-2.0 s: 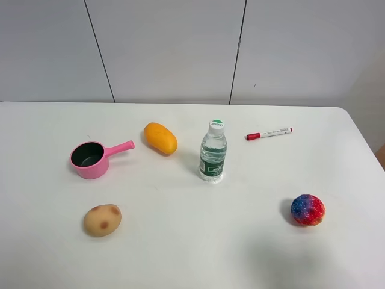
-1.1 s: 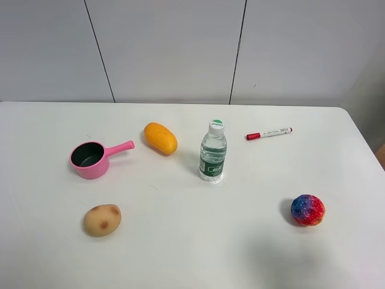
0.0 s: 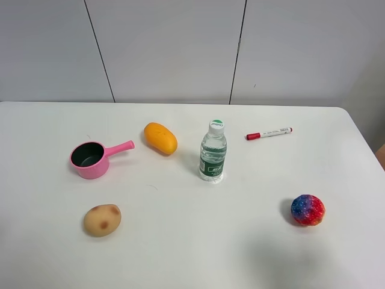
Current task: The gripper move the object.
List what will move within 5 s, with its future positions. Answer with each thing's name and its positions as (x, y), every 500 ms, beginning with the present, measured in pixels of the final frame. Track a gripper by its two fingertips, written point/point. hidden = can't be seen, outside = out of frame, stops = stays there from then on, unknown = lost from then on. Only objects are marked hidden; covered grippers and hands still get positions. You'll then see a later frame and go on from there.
tan potato with brown spots: (102, 220) (102, 220) (102, 220) (102, 220) (102, 220) (102, 220) (102, 220) (104, 218) (112, 194) (129, 111) (165, 59)
black robot gripper: outside (31, 198)/(1, 182) (87, 202)/(62, 183) (103, 214)/(77, 192) (119, 226)/(92, 202) (120, 229)/(93, 205) (121, 231)/(94, 209) (123, 229)/(97, 208) (129, 204)/(108, 184) (145, 115)/(124, 95) (184, 61)/(163, 45)

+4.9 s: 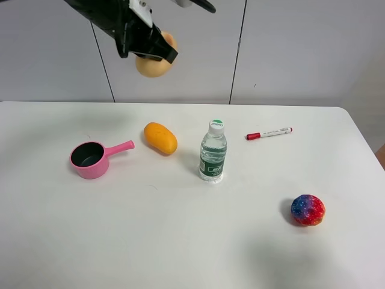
tan potato with brown spots: (156, 55) (195, 73) (203, 100) (208, 113) (209, 115) (211, 120) (213, 122) stops
black robot gripper: (176, 56)/(154, 39) (210, 78)/(192, 62) (212, 106)/(199, 92) (214, 120)/(202, 106) (218, 120)/(204, 107) (224, 118)/(205, 107) (206, 107)/(184, 94) (162, 86)/(143, 72) (128, 70)/(112, 55) outside outside

